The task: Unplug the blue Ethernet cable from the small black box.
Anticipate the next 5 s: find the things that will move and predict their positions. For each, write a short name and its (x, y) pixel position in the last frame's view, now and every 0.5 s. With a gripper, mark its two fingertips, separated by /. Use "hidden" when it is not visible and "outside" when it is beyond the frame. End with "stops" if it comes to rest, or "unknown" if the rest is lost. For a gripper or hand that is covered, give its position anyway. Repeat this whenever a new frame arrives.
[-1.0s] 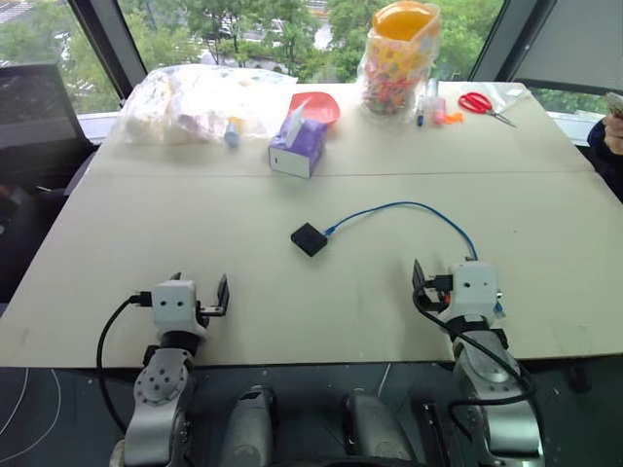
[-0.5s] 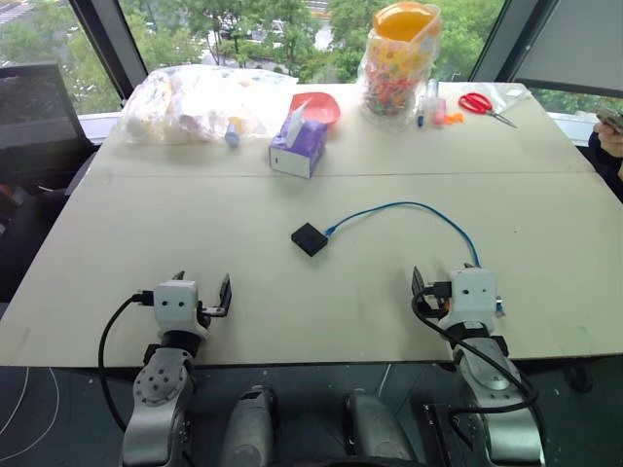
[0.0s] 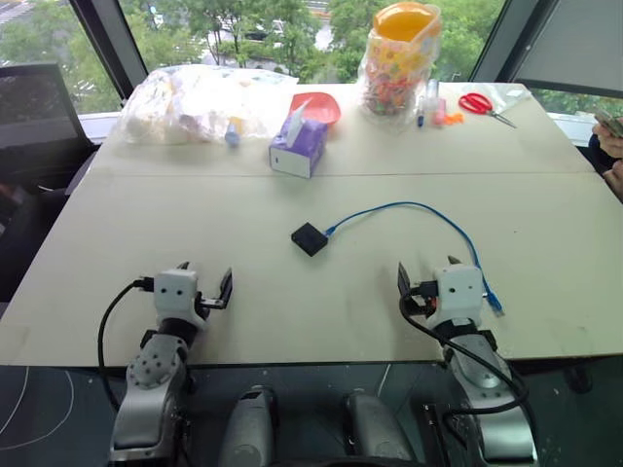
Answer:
small black box: (309, 239) (309, 239) (305, 238) (304, 238) (303, 232) (303, 202) (303, 173) (300, 191) (299, 193) (293, 195) (289, 199)
blue Ethernet cable: (432, 225) (432, 225) (432, 225) (432, 225) (429, 223) (421, 217) (414, 210) (414, 216) (414, 218) (413, 224) (414, 232)
left gripper: (189, 262)/(231, 268) (202, 209)/(239, 224) (252, 193)/(282, 219) (235, 203)/(268, 225) (226, 200)/(262, 220) (258, 196)/(288, 218) (290, 193)/(314, 215) (308, 195)/(318, 204) (311, 198)/(317, 206) (305, 201)/(311, 211) (302, 205)/(308, 216)
right gripper: (400, 262)/(448, 256) (373, 226)/(412, 197) (358, 223)/(361, 183) (336, 241)/(328, 211) (323, 233)/(320, 223) (325, 206)/(324, 197) (326, 179)/(327, 171) (324, 197)/(323, 187) (325, 213)/(326, 192) (323, 226)/(327, 193) (316, 226)/(319, 199)

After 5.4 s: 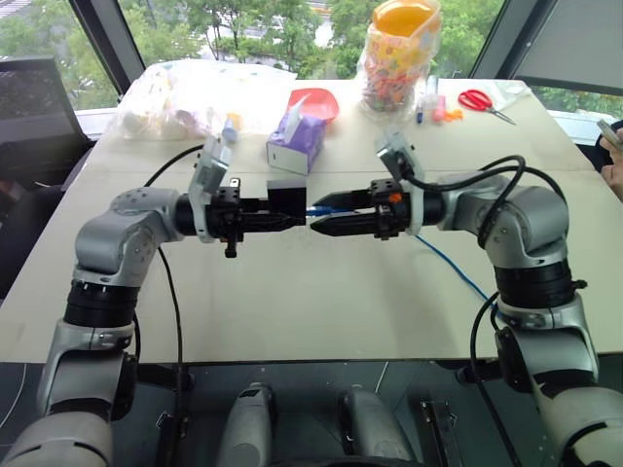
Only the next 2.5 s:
small black box: (286, 201) (286, 204) (268, 208) (280, 217) (311, 227) (321, 233)
blue Ethernet cable: (415, 239) (414, 241) (448, 248) (462, 245) (466, 240) (467, 235)
left gripper: (299, 208)/(305, 221) (298, 211)/(305, 223) (279, 215)/(286, 227) (290, 220)/(297, 236) (318, 223)/(325, 246) (321, 224)/(335, 255)
right gripper: (310, 226)/(312, 203) (309, 221)/(312, 209) (341, 214)/(345, 206) (356, 212)/(369, 202) (358, 219)/(383, 206) (359, 233)/(388, 219)

